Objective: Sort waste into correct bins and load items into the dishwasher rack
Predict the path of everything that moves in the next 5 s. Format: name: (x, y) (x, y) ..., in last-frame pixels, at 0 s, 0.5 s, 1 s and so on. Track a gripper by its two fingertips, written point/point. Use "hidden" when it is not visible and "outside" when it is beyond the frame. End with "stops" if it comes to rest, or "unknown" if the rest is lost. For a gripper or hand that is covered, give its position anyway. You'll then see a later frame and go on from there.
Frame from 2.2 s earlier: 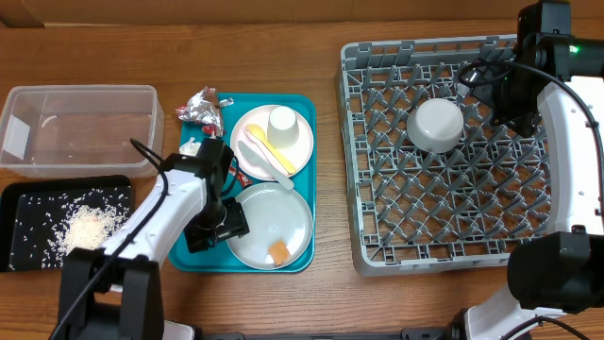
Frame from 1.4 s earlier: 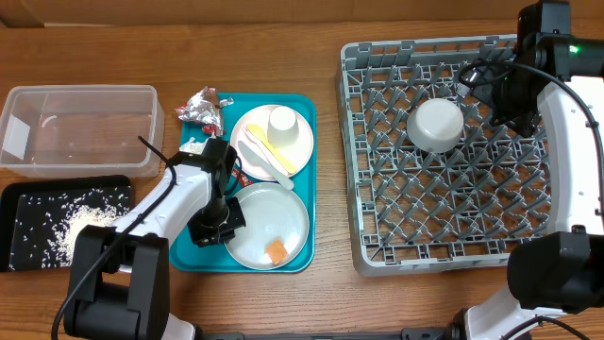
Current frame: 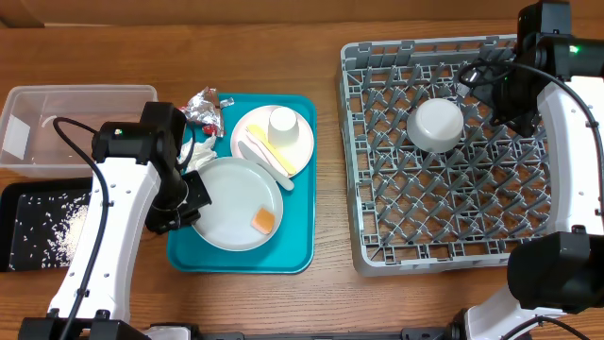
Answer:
grey plate: (236, 204) (245, 231) (245, 227) (244, 225) (244, 225) (244, 225) (244, 225) (244, 225) (244, 225) (244, 225) (238, 223)
orange food cube: (263, 221) (271, 245) (272, 239) hidden hidden hidden hidden hidden hidden hidden hidden
robot's left gripper: (192, 223)/(192, 223) (203, 249)/(203, 249) (189, 259)/(203, 252) (219, 239)/(268, 230) (248, 255)/(276, 257) (248, 257)/(278, 261) (250, 256)/(279, 263) (252, 250)/(286, 258) (256, 244)/(284, 253) (260, 244)/(280, 251) (247, 245)/(273, 251)

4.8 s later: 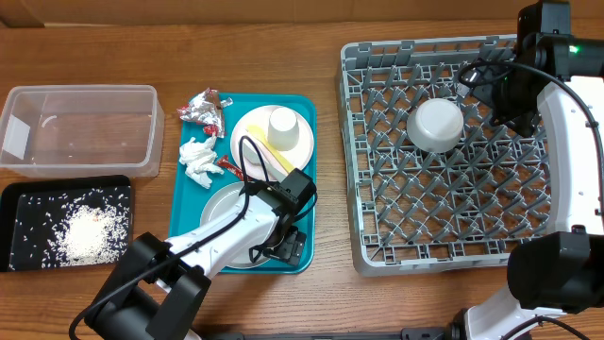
grey plate: (243, 225) (231, 221) (224, 233) (220, 237) (216, 230) (181, 234) (157, 213) (115, 216) (96, 200) (80, 199) (72, 194)
orange food cube: hidden hidden hidden hidden hidden hidden hidden (109, 240) (93, 224) (79, 225) (77, 216)
crumpled foil wrapper: (203, 110) (203, 110) (195, 121) (192, 127) stops
crumpled white napkin: (199, 161) (199, 161) (193, 172) (192, 176) (192, 175) hidden hidden (192, 175) stops
robot's left gripper: (245, 242)/(287, 254) (240, 255)/(262, 259) (260, 250)/(264, 250) (261, 246)/(261, 246) (261, 231)/(261, 231) (226, 223)/(226, 223) (197, 193)/(197, 193) (149, 185)/(149, 185) (125, 170)/(125, 170) (98, 169)/(98, 169) (85, 165)/(85, 165)

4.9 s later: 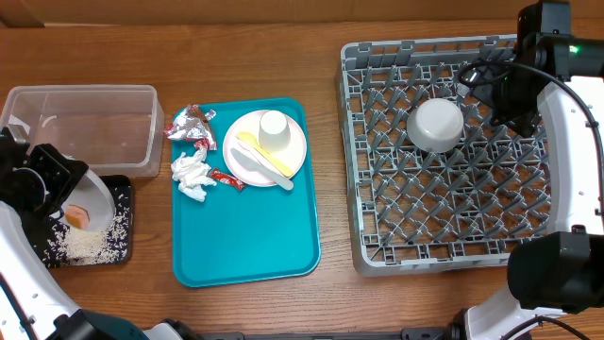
grey plate: (73, 195) (67, 192) (62, 185) (66, 183) (63, 183) (68, 183) (95, 174) (156, 194) (212, 216) (222, 222) (232, 226)
orange food cube: (76, 216) (78, 217) (75, 208) (82, 204) (88, 227) stops
robot's left gripper: (84, 166)/(84, 166) (77, 169)/(77, 169) (68, 166)/(68, 165) (72, 166)/(72, 165) (64, 166)/(64, 166) (67, 165)/(67, 165) (101, 167)/(101, 167) (205, 199)/(205, 199) (260, 212)/(261, 212) (265, 217)/(266, 217) (273, 225)/(277, 225)

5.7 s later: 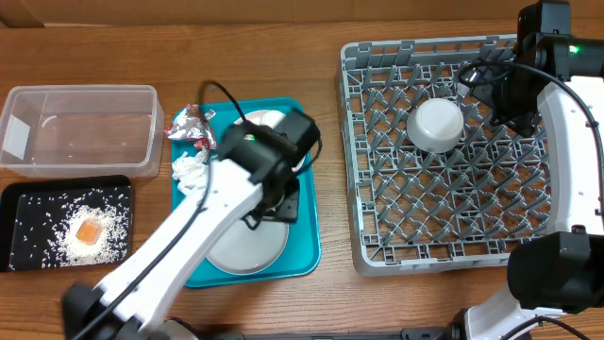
grey plate: (245, 231) (243, 230) (243, 230) (243, 230) (243, 230) (243, 230) (243, 229) (239, 219) (312, 150) (405, 65) (403, 69)
robot's left gripper: (250, 210)/(284, 212) (127, 215)/(184, 185) (97, 228)/(151, 188) (80, 234)/(132, 189) (70, 241)/(120, 193) (70, 241)/(120, 193) (70, 241)/(120, 193) (70, 241)/(120, 193) (71, 241)/(120, 193) (75, 238)/(123, 191) (97, 247)/(142, 205)
robot's right gripper: (461, 93)/(505, 120) (462, 84)/(507, 110) (376, 111)/(417, 123) (272, 173)/(317, 158) (264, 210)/(297, 200) (268, 223)/(295, 218) (285, 224)/(287, 223) (284, 214)/(284, 214) (349, 141)/(349, 141) (456, 79)/(456, 79) (444, 65)/(444, 65)

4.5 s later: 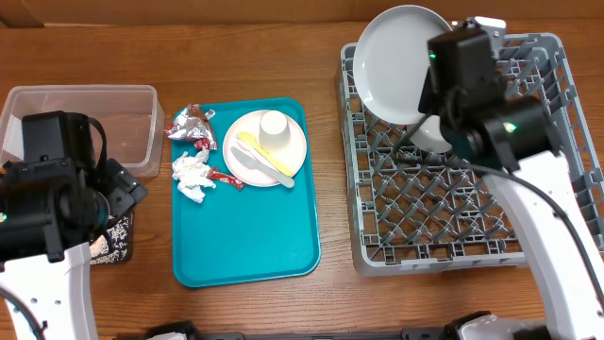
grey plate: (405, 65) (403, 69) (402, 74) (399, 78) (395, 82) stops
robot's left gripper: (75, 238)/(123, 191) (97, 247)/(142, 205) (97, 244)/(142, 202) (98, 244)/(143, 202) (102, 244)/(147, 202) (116, 241)/(161, 201) (119, 238)/(163, 198) (109, 241)/(154, 200) stops
robot's right gripper: (456, 79)/(456, 79) (444, 65)/(444, 65) (442, 74)/(443, 74) (414, 86)/(428, 86) (383, 56)/(434, 64) (352, 66)/(401, 74) (338, 75)/(389, 79) (277, 84)/(327, 80) (255, 121)/(299, 113) (258, 123)/(301, 117) (258, 128)/(300, 122)

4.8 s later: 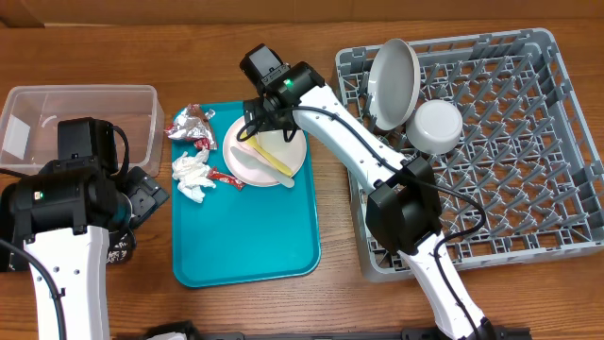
white cup: (274, 130) (274, 130) (274, 130) (293, 124) (426, 80) (511, 69) (514, 103) (517, 103) (505, 108) (500, 112) (496, 116)
robot's right gripper: (257, 125)/(300, 120) (262, 132)/(298, 127) (266, 132)/(294, 128) (269, 125)/(297, 122) (392, 29)/(428, 40) (536, 50)/(568, 72) (510, 85)/(538, 101) (513, 84)/(541, 99) (500, 90)/(526, 105) (489, 92)/(533, 117) (529, 49)/(580, 83)

